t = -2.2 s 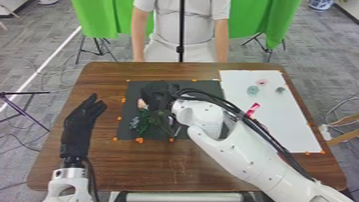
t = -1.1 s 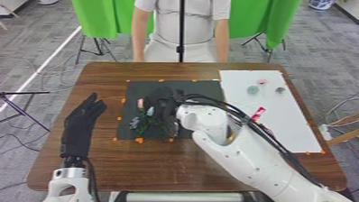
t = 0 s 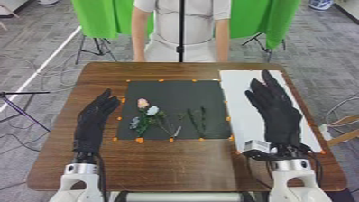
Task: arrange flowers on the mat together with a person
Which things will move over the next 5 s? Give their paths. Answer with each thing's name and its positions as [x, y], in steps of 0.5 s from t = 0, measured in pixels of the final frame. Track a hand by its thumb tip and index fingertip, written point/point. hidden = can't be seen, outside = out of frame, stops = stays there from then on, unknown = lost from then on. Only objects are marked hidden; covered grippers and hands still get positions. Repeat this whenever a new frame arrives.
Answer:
light teal flower: hidden hidden hidden [253, 90] [234, 85] [206, 98] [178, 111] [172, 113] stops
right robot hand: [246, 93]/[253, 80] [243, 99]/[250, 87] [242, 100]/[248, 88] [239, 102]/[246, 90] [239, 100]/[246, 89] [238, 100]/[246, 89] [238, 100]/[245, 89] [236, 103]/[241, 93] [238, 104]/[240, 95] [259, 96]/[259, 86] [280, 88]/[278, 77]
human hand on the left: outside outside [242, 77]/[246, 85] [250, 85]/[250, 90] [233, 82]/[232, 87] [201, 78]/[198, 84] [169, 75]/[165, 80] [151, 69]/[146, 74] [140, 64]/[134, 69] outside outside

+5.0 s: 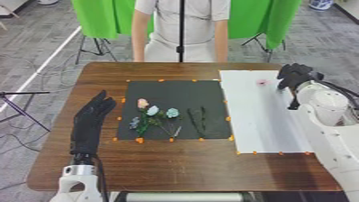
dark grey flower: [280, 90] [283, 92] [280, 90] hidden hidden hidden [195, 106] [196, 109] stops
left robot hand: [114, 103]/[104, 91] [114, 103]/[104, 91] [114, 103]/[104, 91] [115, 103]/[105, 91] [115, 103]/[105, 91] [116, 103]/[105, 91] [116, 103]/[106, 91] [116, 102]/[106, 90] [118, 102]/[107, 90] [121, 102]/[111, 90] [123, 102]/[113, 90]
right robot hand: [280, 88]/[278, 77] [282, 94]/[281, 88] [281, 93]/[278, 89] [248, 83]/[244, 79] [218, 82]/[214, 78] [207, 95]/[203, 91] [198, 105]/[193, 100] [201, 98]/[196, 90] [217, 80]/[215, 69] [234, 91]/[236, 80] [241, 104]/[247, 92]

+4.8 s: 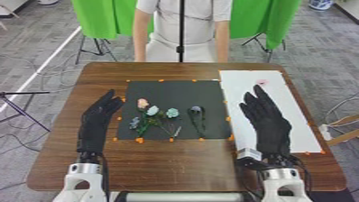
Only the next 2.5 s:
pink flower: [262, 83] [262, 83] [262, 83] hidden [215, 114] [215, 114]
human hand on the left: outside [197, 58]/[195, 64] [258, 64]/[259, 70] [255, 85]/[252, 91] [225, 107]/[220, 115] [226, 68]/[227, 75]

